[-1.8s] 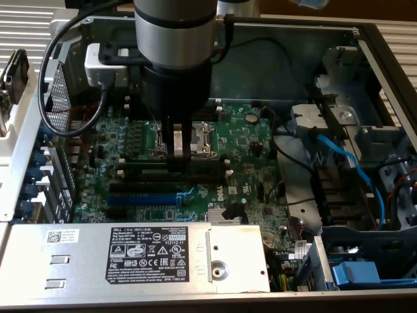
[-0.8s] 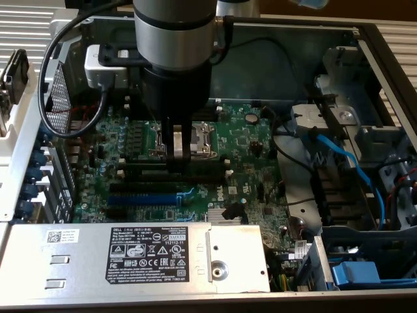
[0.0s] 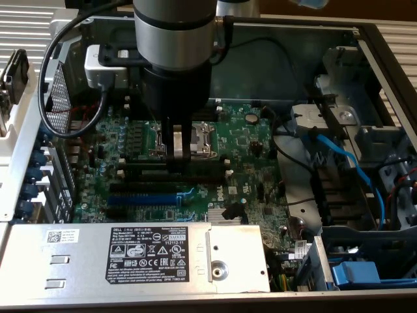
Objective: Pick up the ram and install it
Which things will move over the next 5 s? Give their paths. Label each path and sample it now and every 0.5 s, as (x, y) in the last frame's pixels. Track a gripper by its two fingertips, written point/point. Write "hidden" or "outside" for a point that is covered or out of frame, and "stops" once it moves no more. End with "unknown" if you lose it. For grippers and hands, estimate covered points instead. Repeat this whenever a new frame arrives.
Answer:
gripper: (175, 168)/(176, 169) (175, 166)/(176, 172) (175, 166)/(176, 172) (175, 165)/(176, 171) (175, 160)/(176, 166) (176, 156)/(176, 163) (176, 155)/(176, 162) stops

